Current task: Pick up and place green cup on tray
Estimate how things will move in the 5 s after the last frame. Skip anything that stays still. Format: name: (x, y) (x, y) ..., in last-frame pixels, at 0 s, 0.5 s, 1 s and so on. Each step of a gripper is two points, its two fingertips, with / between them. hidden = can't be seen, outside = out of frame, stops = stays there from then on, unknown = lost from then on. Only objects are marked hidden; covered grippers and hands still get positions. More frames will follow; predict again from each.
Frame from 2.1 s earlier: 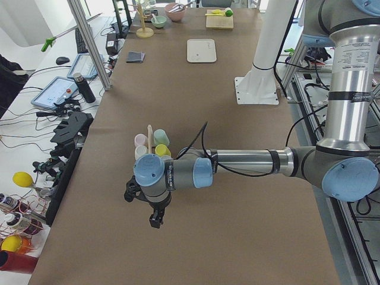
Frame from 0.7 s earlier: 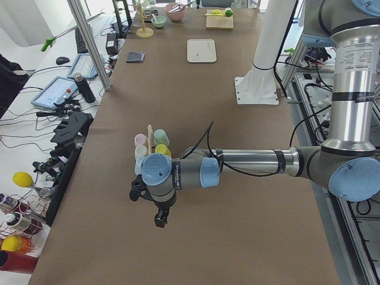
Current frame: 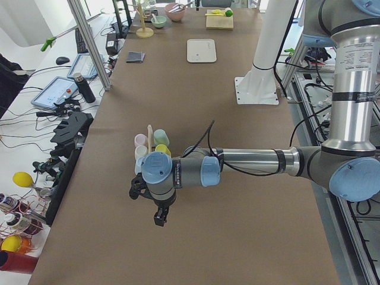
cream tray: (201, 50) (201, 50) (201, 50) (201, 50) (201, 50) (201, 50) (201, 51) (200, 51) (198, 59) (193, 74) (190, 84)
robot's left gripper: (164, 220)/(172, 198) (164, 218)/(172, 196) (172, 215)/(180, 193) (170, 194)/(180, 175) (166, 147)/(181, 137) (171, 127)/(188, 123) (173, 124)/(190, 123) (169, 127)/(186, 125) (169, 129)/(187, 126) (172, 125)/(190, 125) (178, 121)/(195, 124)
robot's right gripper: (198, 11)/(197, 6) (196, 16)/(196, 12) (190, 28)/(191, 25) (190, 38)/(191, 35) (193, 40)/(193, 37) (196, 41)/(196, 38) (197, 42)/(197, 40) (197, 41)/(197, 41) (193, 44)/(193, 43) (185, 59)/(185, 59) (185, 71)/(185, 70)

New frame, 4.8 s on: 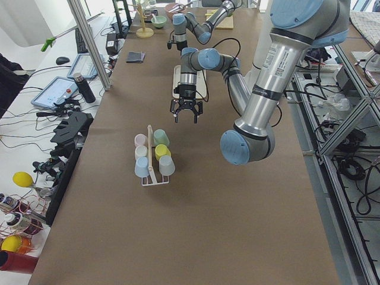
cream tray: (190, 81) (189, 86) (188, 91) (188, 93) stops
robot's left gripper: (177, 123)/(194, 124) (176, 122)/(192, 127) (179, 129)/(194, 136) (178, 127)/(193, 136) (174, 125)/(187, 136) (172, 126)/(183, 137) (169, 130)/(180, 142) (167, 131)/(177, 143) (165, 130)/(174, 142) (163, 132)/(172, 144) (161, 133)/(170, 145)
robot's right gripper: (185, 67)/(185, 67) (184, 72)/(184, 72) (185, 75)/(185, 74) (184, 75)/(185, 71) (175, 59)/(175, 53) (172, 36)/(169, 30) (180, 18)/(178, 14) (187, 8)/(185, 3) stops

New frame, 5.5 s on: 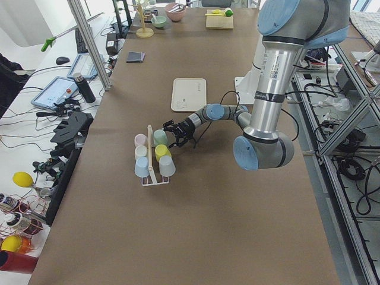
green cup: (160, 138) (160, 138) (160, 138) (159, 138) (159, 138) (158, 138) (159, 134) (161, 130) (166, 127) (168, 123) (170, 118)
white wire cup rack with wooden handle: (154, 160) (153, 160) (153, 160) (153, 160) (153, 160) (153, 160) (154, 159) (155, 157) (156, 154) stops
robot's left gripper: (159, 135)/(168, 147) (158, 135)/(167, 147) (155, 134)/(164, 146) (152, 136)/(161, 148) (152, 136)/(161, 148) (152, 137)/(159, 146) (153, 133)/(159, 143) (155, 129)/(161, 138) (160, 126)/(166, 135) (162, 123)/(168, 132) (165, 117)/(170, 126)
robot's right gripper: (188, 6)/(186, 0) (187, 6)/(185, 0) (186, 6)/outside (182, 4)/outside (182, 6)/outside (185, 8)/(183, 2) (193, 9)/(192, 4) (196, 9)/(196, 4) stops

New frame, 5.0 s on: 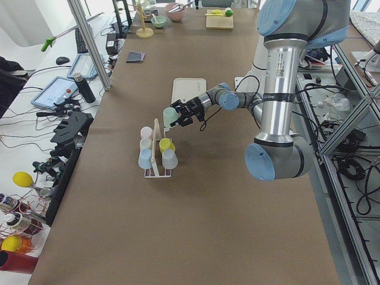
green cup: (170, 118) (174, 110) (177, 103) (180, 97) (183, 97) (185, 95) (186, 87) (188, 79) (190, 80) (192, 84) (191, 84)
robot's left gripper: (165, 116)/(170, 125) (167, 101)/(172, 111) (171, 94)/(177, 105) (174, 93)/(181, 102) (177, 92)/(185, 97) (177, 92)/(186, 93) (178, 89)/(186, 87) (181, 81)/(188, 76) (186, 85)/(194, 80) (187, 87)/(194, 81) (186, 83)/(193, 78)

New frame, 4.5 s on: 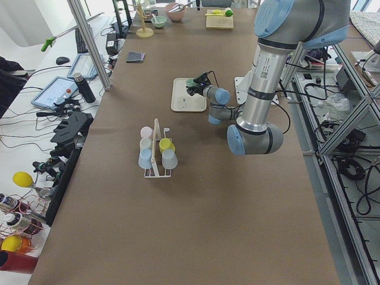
robot's left gripper: (187, 87)/(194, 82) (186, 83)/(193, 78) (185, 84)/(193, 79) (186, 85)/(193, 80) (186, 86)/(193, 81) (186, 86)/(193, 81) (185, 85)/(195, 78) (186, 79)/(196, 72) (182, 70)/(193, 63) (172, 61)/(182, 54) (173, 56)/(184, 49)

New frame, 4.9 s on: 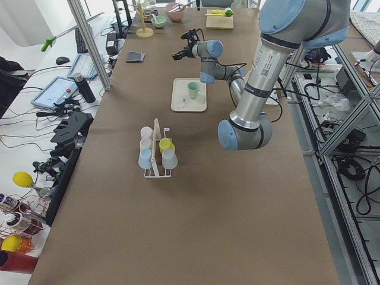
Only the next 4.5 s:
robot's left gripper: (173, 56)/(184, 50) (172, 57)/(183, 51) (164, 79)/(175, 71) (154, 121)/(160, 106) (167, 168)/(169, 150) (187, 204)/(185, 182) (181, 209)/(179, 187) (168, 203)/(169, 183) (164, 208)/(168, 187) (165, 210)/(168, 189)

